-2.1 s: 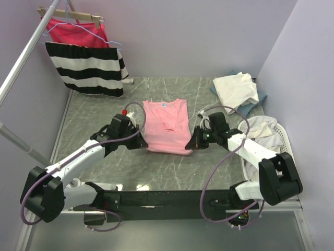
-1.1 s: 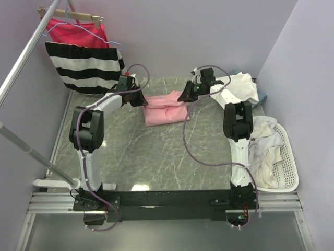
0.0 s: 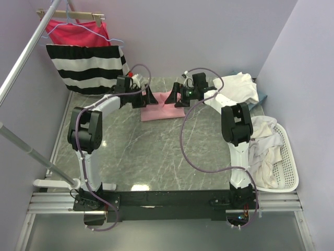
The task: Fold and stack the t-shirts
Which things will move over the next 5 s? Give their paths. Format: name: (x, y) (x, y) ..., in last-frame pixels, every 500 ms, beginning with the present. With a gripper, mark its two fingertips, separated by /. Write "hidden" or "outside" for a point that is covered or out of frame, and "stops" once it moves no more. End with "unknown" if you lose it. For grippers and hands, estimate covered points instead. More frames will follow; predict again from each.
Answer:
pink t-shirt: (162, 106) (162, 106) (162, 106) (163, 108) (166, 123) (168, 133) (168, 133) (168, 133) (168, 133) (167, 130) (166, 128)
robot's left gripper: (147, 106)/(158, 103) (139, 117)/(153, 114) (135, 116)/(148, 113) (145, 119)/(146, 119) (145, 132)/(146, 132) (134, 141)/(149, 138) (137, 124)/(152, 122) (142, 115)/(155, 114) (148, 119)/(154, 119) (150, 114)/(151, 114) (145, 115)/(148, 115)
robot's right gripper: (165, 103)/(174, 106) (171, 113)/(184, 114) (180, 109)/(191, 111) (178, 113)/(179, 114) (183, 133)/(183, 133) (186, 134)/(195, 136) (185, 120)/(196, 121) (182, 119)/(191, 119) (180, 119)/(187, 119) (184, 116)/(185, 116) (185, 116)/(186, 116)

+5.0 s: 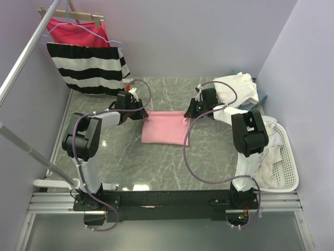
pink t-shirt: (166, 128) (166, 127) (166, 127) (166, 126) (166, 125) (166, 125) (166, 125) (167, 117) (193, 93) (229, 85) (230, 88)
robot's left gripper: (145, 116)/(148, 115) (134, 106)/(146, 105) (148, 112)/(158, 110) (148, 115)/(158, 114) (139, 111)/(151, 109) (136, 123)/(148, 121) (141, 127)/(152, 125) (146, 125)/(156, 123) stops
robot's right gripper: (185, 116)/(186, 116) (188, 106)/(196, 107) (173, 111)/(179, 112) (177, 116)/(184, 118) (188, 111)/(196, 113) (189, 124)/(196, 126) (179, 129)/(186, 131) (174, 124)/(174, 124) (201, 84)/(201, 84) (243, 85)/(243, 85) (236, 101)/(248, 110)

